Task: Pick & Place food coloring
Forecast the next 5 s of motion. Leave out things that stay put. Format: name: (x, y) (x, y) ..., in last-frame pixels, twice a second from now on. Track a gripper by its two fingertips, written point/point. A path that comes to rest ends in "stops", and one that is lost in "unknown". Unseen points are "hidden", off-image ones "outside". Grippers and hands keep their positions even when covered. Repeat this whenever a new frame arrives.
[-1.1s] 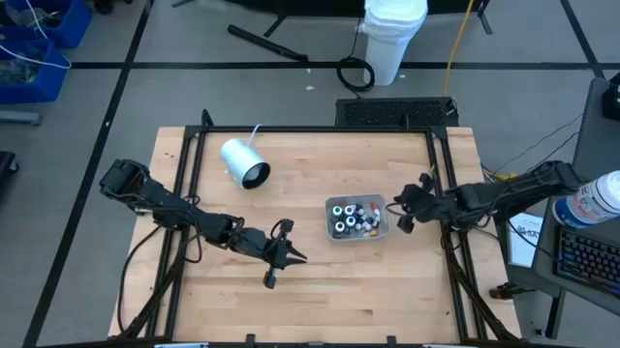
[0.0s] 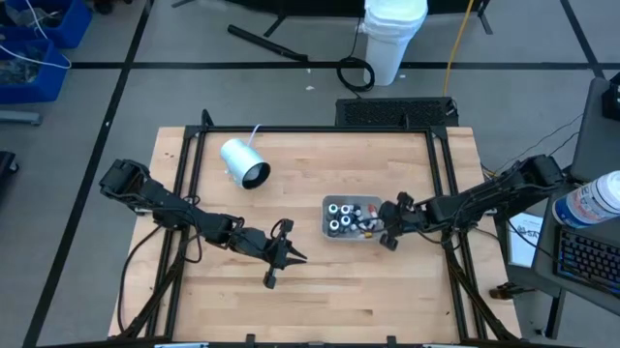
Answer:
robot's left gripper: (308, 259)/(307, 262) (308, 259)/(307, 262) (308, 259)/(307, 262) (310, 244)/(309, 247) (312, 206)/(312, 206) (279, 208)/(279, 208) (251, 207)/(251, 207) (244, 204)/(244, 204) (246, 206)/(246, 206) (247, 210)/(247, 210) (248, 202)/(248, 206)
robot's right gripper: (379, 221)/(379, 221) (379, 209)/(379, 209) (376, 210)/(376, 210) (377, 206)/(377, 206) (376, 194)/(376, 194) (396, 194)/(396, 194) (397, 199)/(397, 199) (398, 200)/(398, 200) (389, 201)/(389, 201) stops

